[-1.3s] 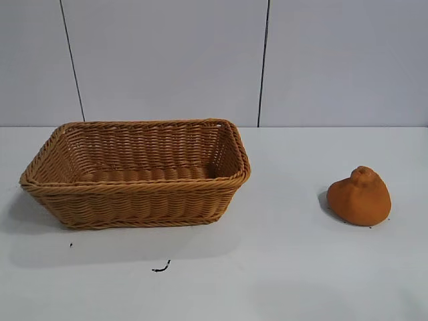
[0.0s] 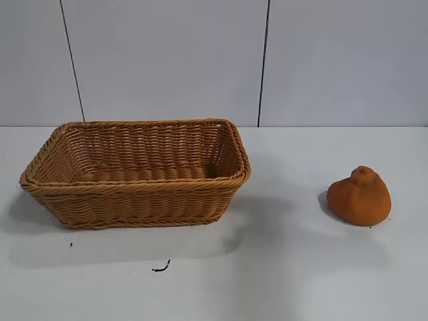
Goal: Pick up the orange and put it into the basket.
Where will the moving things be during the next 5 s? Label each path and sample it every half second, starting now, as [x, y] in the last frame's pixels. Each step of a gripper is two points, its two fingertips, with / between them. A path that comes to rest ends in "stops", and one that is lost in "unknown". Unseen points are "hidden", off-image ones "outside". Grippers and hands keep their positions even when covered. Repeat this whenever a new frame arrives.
knobbly orange: [359, 197] [359, 190] [359, 182] [359, 174] [280, 153] [197, 131] [164, 143] [170, 182] stops
black robot gripper: outside outside outside [364, 175]/[381, 168] [284, 155]/[300, 148] [200, 134]/[216, 127] [161, 127]/[194, 119] [162, 128]/[224, 119] [282, 94]/[342, 93] [362, 94]/[427, 97] outside

